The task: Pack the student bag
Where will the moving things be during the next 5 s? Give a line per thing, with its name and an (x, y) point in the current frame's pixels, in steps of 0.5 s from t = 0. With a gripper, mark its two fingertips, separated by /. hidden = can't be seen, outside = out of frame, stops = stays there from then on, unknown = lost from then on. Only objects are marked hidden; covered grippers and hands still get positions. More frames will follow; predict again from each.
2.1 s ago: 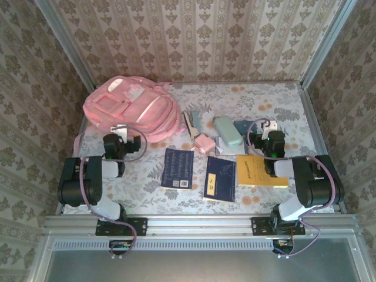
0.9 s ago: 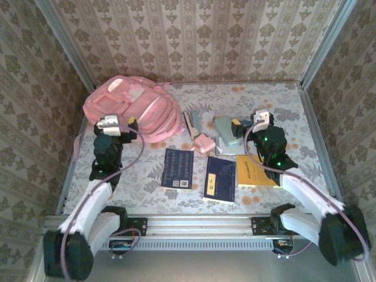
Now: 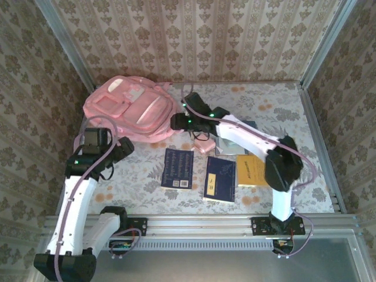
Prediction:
pink backpack: (133, 109) (133, 109) (133, 109) (146, 114) (157, 119) (161, 126) (165, 133) (165, 133) (164, 134) (162, 132) (159, 130)
robot's left gripper: (107, 158)/(127, 145) (99, 163)/(119, 150) (100, 164)/(120, 151) (98, 163)/(118, 150) (112, 157)/(131, 147) (138, 158)/(151, 155) (159, 128)/(174, 133) (167, 117)/(178, 114) (178, 124)/(182, 120) (176, 117)/(176, 117) (166, 106)/(166, 105)
robot's right gripper: (174, 123)/(187, 124) (166, 121)/(175, 125) (168, 123)/(168, 124) (168, 112)/(169, 112) (194, 115)/(195, 115) (206, 120)/(206, 120) (201, 123)/(202, 123) (201, 124)/(201, 124) (199, 124)/(199, 124) (195, 118)/(208, 119) (183, 152)/(190, 145)

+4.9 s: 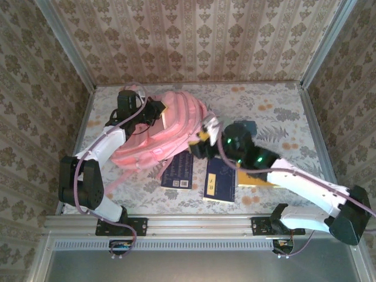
robot's left gripper: (167, 107)/(167, 107) (164, 104)/(164, 104) (162, 104)/(162, 104) (161, 104)/(161, 103) (161, 105)/(161, 105) (157, 108)/(158, 107) stops
robot's right gripper: (190, 142)/(198, 134) (170, 167)/(175, 161) (162, 161)/(167, 156) (164, 161)/(165, 160) (166, 160)/(166, 160) (174, 156)/(175, 156) (167, 166)/(174, 160) (163, 168)/(173, 159) (165, 163)/(170, 159) (165, 162)/(165, 162) (167, 165)/(167, 164)

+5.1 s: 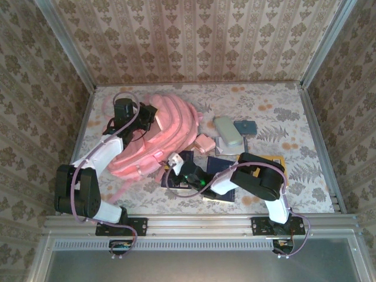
pink backpack: (153, 135) (152, 135) (150, 137) (147, 138) (145, 139) (143, 139) (143, 138) (143, 136) stops
robot's left gripper: (157, 110)/(157, 110) (153, 109)/(153, 109) (151, 110)/(151, 110) (150, 111)/(150, 111) (150, 113)/(150, 113) (146, 118)/(148, 111) (136, 150)/(143, 136) (148, 167)/(152, 153) (142, 161)/(144, 149) (142, 153)/(142, 153) (141, 153)/(141, 153)
robot's right gripper: (166, 165)/(166, 165) (167, 164)/(167, 164) (164, 163)/(165, 163) (161, 164)/(162, 163) (157, 163)/(159, 163) (162, 165)/(162, 165) (166, 161)/(166, 161) (165, 162)/(165, 162) (163, 165)/(163, 165) (163, 163)/(163, 163) (167, 160)/(167, 160)

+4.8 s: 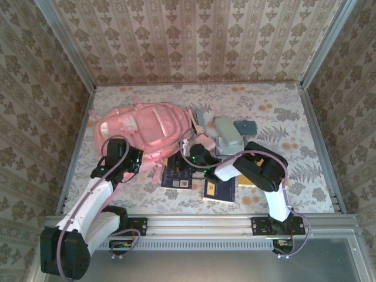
pink backpack: (143, 135) (144, 135) (144, 136) (144, 136) (144, 136) (144, 136) (146, 135) (148, 133) (151, 129) (153, 125) (162, 120)
teal wallet: (245, 127) (245, 127) (245, 127) (245, 127) (245, 127) (245, 127) (245, 127) (245, 127) (245, 127) (245, 127) (258, 131)
robot's left gripper: (141, 153)/(141, 153) (141, 154)/(141, 154) (142, 154)/(142, 154) (141, 154)/(141, 154) (141, 154)/(141, 154) (141, 154)/(141, 154) (142, 153)/(142, 153) (141, 150)/(142, 150) (140, 147)/(140, 147) (142, 137)/(142, 137) (140, 123)/(147, 113)
robot's right gripper: (166, 160)/(166, 160) (169, 160)/(170, 160) (172, 160)/(173, 160) (174, 167)/(180, 163) (165, 168)/(172, 163) (164, 166)/(168, 164) (171, 161)/(171, 161) (181, 154)/(181, 154) (191, 146)/(191, 146) (195, 142)/(195, 141) (179, 153)/(179, 152)

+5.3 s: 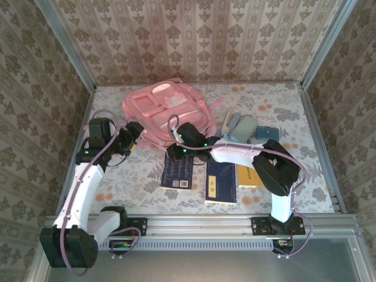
pink backpack: (169, 116) (168, 116) (167, 117) (167, 117) (166, 116) (164, 118) (159, 122) (155, 125) (151, 127) (152, 126) (154, 124)
robot's left gripper: (136, 142)/(143, 129) (143, 149)/(149, 136) (154, 144)/(158, 136) (156, 139)/(156, 139) (154, 139)/(154, 139) (151, 139)/(151, 139) (149, 139)/(149, 139) (142, 141)/(150, 130) (139, 164)/(145, 151) (143, 161)/(147, 151) (148, 153)/(148, 153)
robot's right gripper: (168, 152)/(168, 152) (164, 154)/(164, 153) (163, 156)/(163, 156) (166, 156)/(166, 156) (173, 155)/(173, 155) (181, 152)/(182, 152) (187, 146)/(187, 146) (172, 162)/(173, 162) (162, 163)/(163, 162) (161, 164)/(161, 164) (162, 170)/(170, 167)

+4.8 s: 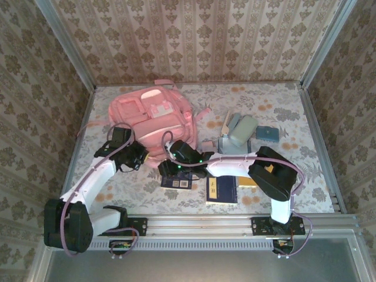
robot's left gripper: (147, 155)/(147, 155) (150, 152)/(150, 151) (153, 150)/(153, 150) (154, 149)/(154, 149) (153, 149)/(153, 148) (146, 147)/(146, 147) (139, 145)/(139, 145) (132, 134)/(134, 130) (148, 144)/(158, 133) (157, 156)/(168, 146) (158, 148)/(171, 150)
robot's right gripper: (160, 169)/(165, 167) (170, 162)/(174, 160) (167, 162)/(175, 158) (167, 159)/(175, 156) (174, 157)/(174, 157) (178, 155)/(178, 155) (184, 149)/(184, 148) (188, 136)/(188, 136) (179, 151)/(179, 151) stops

